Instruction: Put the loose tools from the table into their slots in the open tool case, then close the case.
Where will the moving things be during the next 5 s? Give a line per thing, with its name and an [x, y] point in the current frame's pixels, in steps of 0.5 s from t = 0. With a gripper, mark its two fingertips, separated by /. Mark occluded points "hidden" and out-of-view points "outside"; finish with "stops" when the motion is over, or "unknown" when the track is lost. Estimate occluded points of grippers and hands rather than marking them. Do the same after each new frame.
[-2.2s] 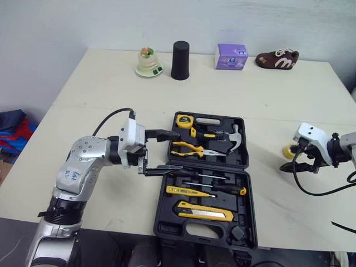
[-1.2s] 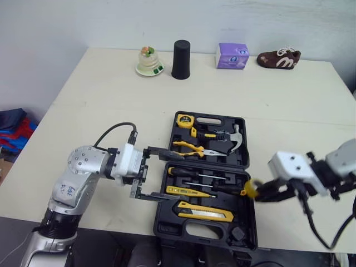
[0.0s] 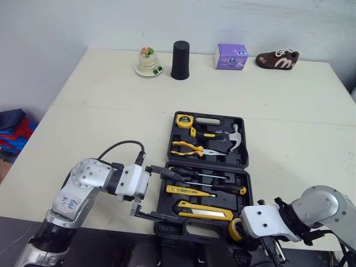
yellow tape roll: [239, 230] [239, 230] [238, 231] [238, 234] [240, 235] [240, 233] [240, 223] [240, 216] stops
black tool case: [206, 179] [206, 179] [206, 179] [207, 181] [209, 182] [208, 180] [209, 173] [209, 168] stops
left gripper: [185, 180]/[177, 219] [184, 182]/[176, 220] [182, 181]/[173, 219] [173, 175]/[164, 209] [152, 147]/[157, 159] [169, 157]/[169, 160] [167, 149]/[169, 153] [163, 136]/[168, 142] [156, 113]/[170, 121] [179, 133]/[183, 132] [179, 135]/[183, 133]
right gripper: [238, 228]/[239, 241] [241, 235]/[250, 258] [229, 229]/[228, 234] [228, 233]/[228, 236] [263, 195]/[262, 199] [253, 178]/[252, 181] [251, 168]/[250, 172] [250, 156]/[250, 161] [251, 140]/[251, 142] [238, 140]/[241, 143] [240, 141]/[243, 144]

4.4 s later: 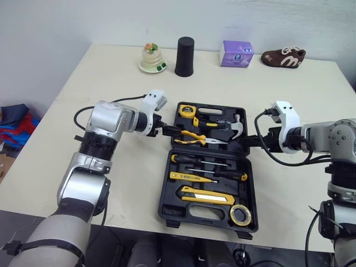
yellow tape roll: [240, 216] [240, 216] [240, 214] [243, 200] [245, 187] hidden hidden hidden hidden hidden hidden
black tool case: [209, 168] [209, 168] [209, 166] [215, 148] [223, 137] [214, 162] [211, 169] [209, 168] [206, 166] [208, 168] [209, 168]
left gripper: [179, 132]/[183, 131] [179, 135]/[183, 133] [179, 136]/[182, 133] [180, 123]/[183, 122] [179, 113]/[182, 118] [152, 134]/[158, 146] [150, 131]/[155, 139] [172, 125]/[173, 127] [174, 133]/[175, 136] [170, 143]/[171, 146] [191, 140]/[192, 144]
right gripper: [238, 140]/[241, 142] [239, 141]/[243, 144] [241, 138]/[244, 142] [249, 124]/[251, 126] [259, 123]/[259, 124] [278, 159]/[266, 166] [273, 195]/[265, 201] [249, 206]/[248, 209] [243, 183]/[241, 186] [253, 162]/[251, 166] [261, 170]/[259, 173]

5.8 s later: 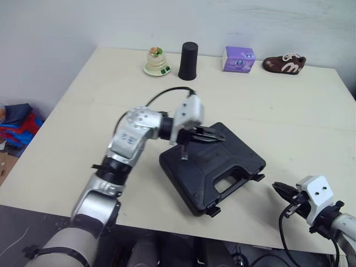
black tool case: [211, 167] [211, 167] [212, 168] [210, 168] [208, 168] [210, 169] [208, 169] [205, 170] [203, 170] [205, 169] [207, 169]
left gripper: [225, 135]/[226, 139] [250, 160]/[251, 163] [255, 160]/[255, 162] [250, 163]/[250, 166] [246, 161]/[245, 164] [227, 171]/[226, 174] [206, 192]/[205, 195] [206, 192]/[205, 196] [202, 189]/[201, 192] [188, 170]/[188, 179] [175, 151]/[176, 165]
right gripper: [274, 182]/[272, 185] [270, 184]/[268, 186] [264, 178]/[262, 181] [257, 174]/[255, 177] [251, 180]/[249, 183] [237, 200]/[236, 203] [218, 212]/[216, 215] [210, 207]/[209, 210] [212, 206]/[211, 209] [235, 203]/[233, 208] [258, 200]/[256, 206]

